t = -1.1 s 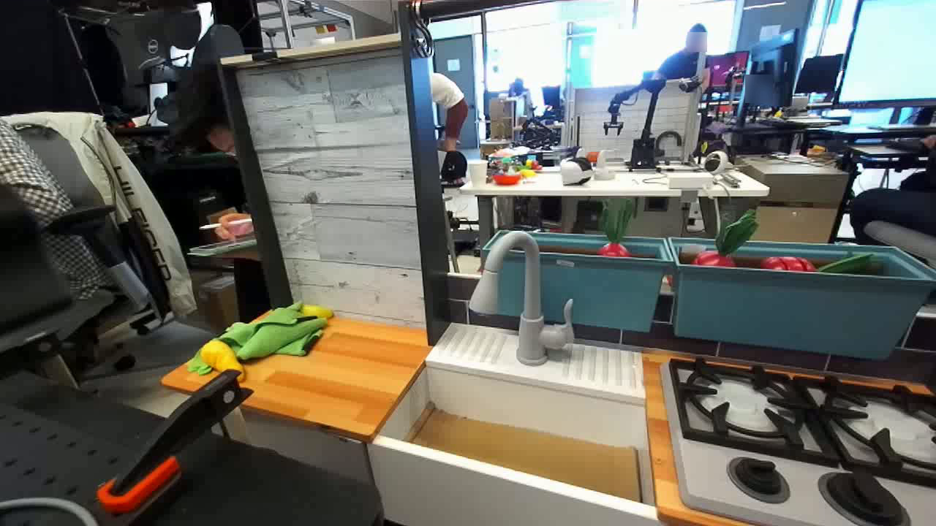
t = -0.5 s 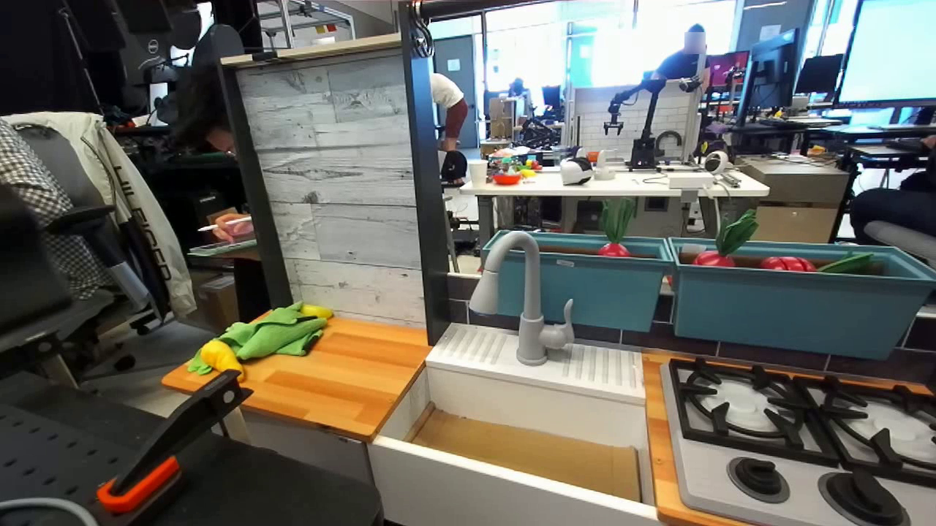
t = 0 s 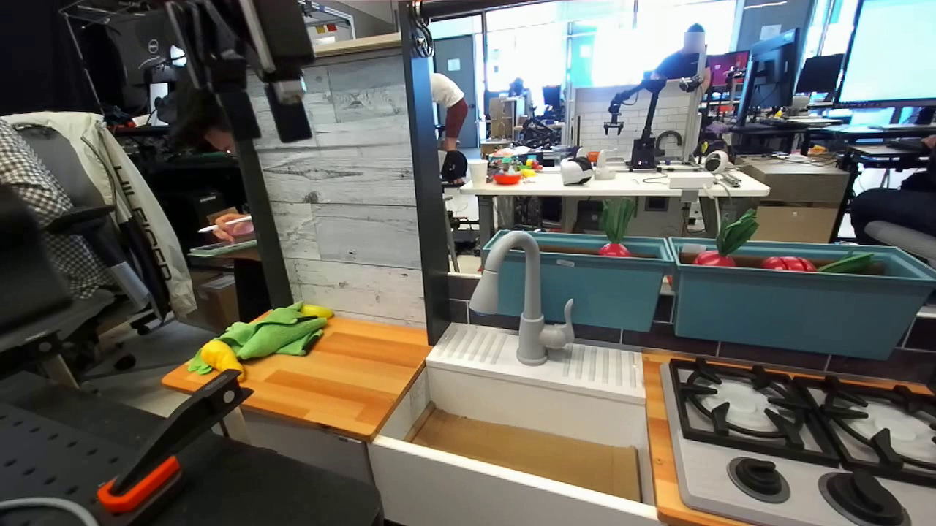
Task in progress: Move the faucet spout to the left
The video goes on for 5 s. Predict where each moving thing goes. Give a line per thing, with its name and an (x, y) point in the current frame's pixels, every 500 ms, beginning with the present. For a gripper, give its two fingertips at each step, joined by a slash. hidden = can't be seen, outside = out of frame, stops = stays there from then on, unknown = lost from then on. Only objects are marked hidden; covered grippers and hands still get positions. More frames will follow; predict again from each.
gripper: (296, 139)/(250, 141) (425, 209)/(374, 204) (497, 256)/(445, 246) (514, 268)/(465, 255) (511, 279)/(464, 264) (506, 287)/(463, 271) (506, 287)/(481, 278) (492, 283)/(481, 279) (491, 282)/(480, 278) (483, 278)/(474, 272) (476, 272)/(468, 266)

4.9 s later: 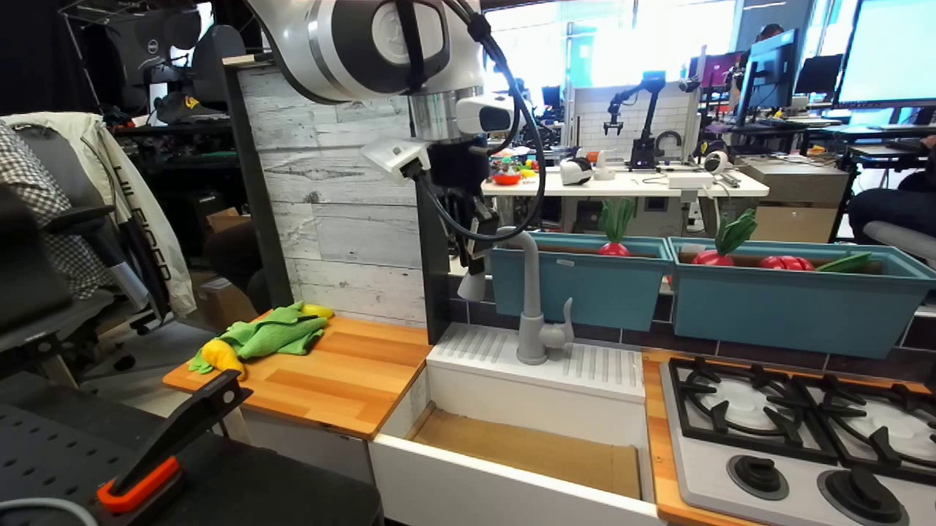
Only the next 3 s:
gripper: (477, 273)/(469, 267) (475, 265)/(469, 258) (483, 285)/(470, 270) (479, 298)/(457, 272) (482, 293)/(457, 267) (489, 265)/(459, 242) (475, 240)/(441, 217)

